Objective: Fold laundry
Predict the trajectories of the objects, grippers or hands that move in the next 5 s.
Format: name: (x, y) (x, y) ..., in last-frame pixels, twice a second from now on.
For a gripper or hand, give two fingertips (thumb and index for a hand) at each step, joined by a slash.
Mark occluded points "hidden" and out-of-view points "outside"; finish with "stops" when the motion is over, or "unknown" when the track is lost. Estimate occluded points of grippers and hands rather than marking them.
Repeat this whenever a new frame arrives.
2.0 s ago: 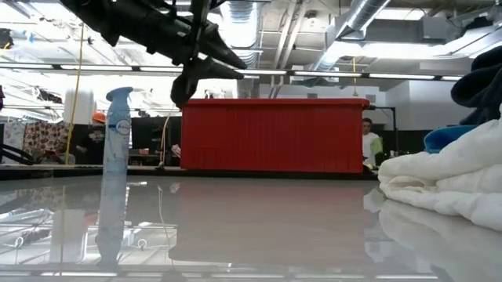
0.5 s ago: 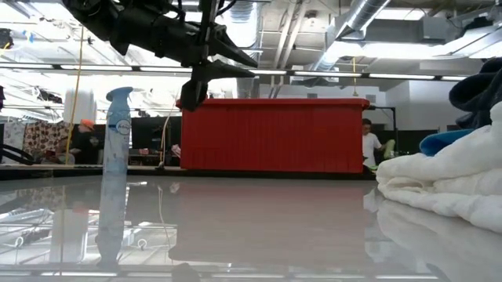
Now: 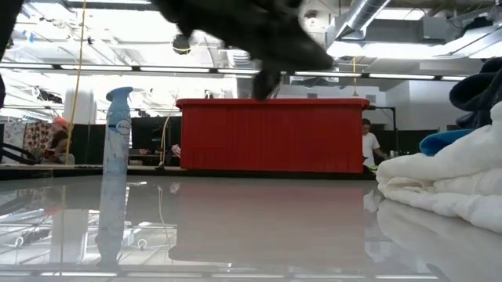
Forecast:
stack of folded clothes: (468, 161) (468, 161) (468, 161) (422, 157) (376, 153) (274, 152) (254, 152) stops
robot's left gripper: (330, 61)/(330, 61) (418, 97)/(418, 97) (431, 143)/(431, 143) (349, 201)/(349, 201) (258, 187)/(258, 187) (172, 161)/(172, 161) (164, 77)/(167, 69) (137, 99)/(160, 75) (143, 151)/(166, 128) (145, 173)/(168, 152) (158, 183)/(182, 160)
robot's right gripper: outside outside outside outside outside (438, 7)/(442, 13) (352, 33)/(365, 47) (326, 93)/(346, 109) (295, 130)/(315, 145) (280, 154)/(300, 169) (279, 158)/(299, 172)

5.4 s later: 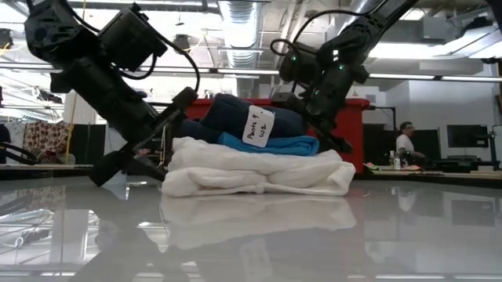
stack of folded clothes: (256, 152) (246, 151) (236, 150) (232, 151) (228, 152) (222, 151) (228, 147) (249, 133) (259, 108) (262, 79) (262, 58)
robot's left gripper: (175, 190)/(199, 168) (186, 189)/(201, 175) (191, 184)/(192, 183) (188, 187)/(190, 186) (189, 186)/(191, 185) (194, 182)/(195, 181) (216, 163)/(217, 162) (244, 135)/(244, 134) (261, 103)/(261, 102) (266, 66)/(266, 65) (249, 60)/(249, 60)
robot's right gripper: (279, 160)/(299, 174) (278, 190)/(299, 203) (280, 189)/(286, 193) (304, 170)/(332, 184) (285, 180)/(318, 196) (282, 200)/(307, 212) (285, 188)/(288, 190) (282, 151)/(284, 153) (283, 116)/(285, 118) (284, 81)/(285, 83) (275, 57)/(276, 58)

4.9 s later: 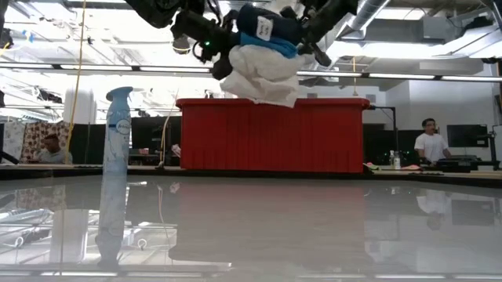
stack of folded clothes: (264, 56) (251, 67) (257, 96) hidden hidden hidden hidden hidden hidden hidden hidden
red plastic bin: (272, 135) (272, 135) (272, 135) (271, 133) (269, 133) (264, 132) (260, 132) stops
hand on the left: outside outside outside (243, 39)/(222, 76) (210, 51)/(190, 86) (192, 50)/(170, 82) (192, 25)/(177, 55) outside outside outside outside
hand on the right: outside outside outside (441, 22)/(431, 60) (434, 18)/(429, 64) (428, 5)/(420, 42) (424, 2)/(417, 26) outside outside outside outside
robot's left gripper: (253, 56)/(253, 55) (249, 72)/(249, 71) (258, 102)/(258, 101) (250, 151)/(250, 150) (242, 141)/(244, 135) (231, 138)/(235, 130) (228, 124)/(230, 115) (238, 82)/(237, 73) (241, 18)/(243, 13) outside outside
robot's right gripper: (278, 58)/(280, 60) (254, 68)/(255, 70) (267, 104)/(268, 106) (274, 144)/(275, 145) (271, 135)/(279, 146) (276, 121)/(283, 132) (276, 115)/(282, 127) (284, 67)/(290, 78) outside/(320, 12) outside outside

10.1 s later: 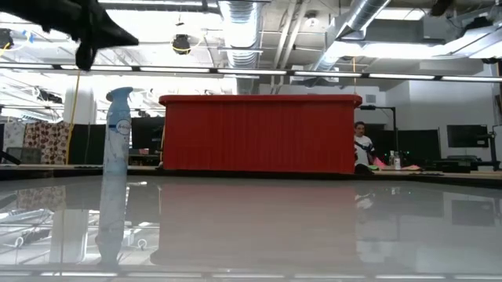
robot's left gripper: (139, 40)/(139, 40) (147, 78)/(147, 78) (133, 65)/(133, 65) (130, 52)/(130, 50) (126, 71)/(126, 70) (124, 74)/(123, 73) stops
robot's right gripper: outside outside outside/(392, 21) (401, 10)/(389, 33) (398, 36)/(389, 55) (392, 58)/(386, 73) (392, 60)/(386, 75) (392, 68)/(386, 81) stops

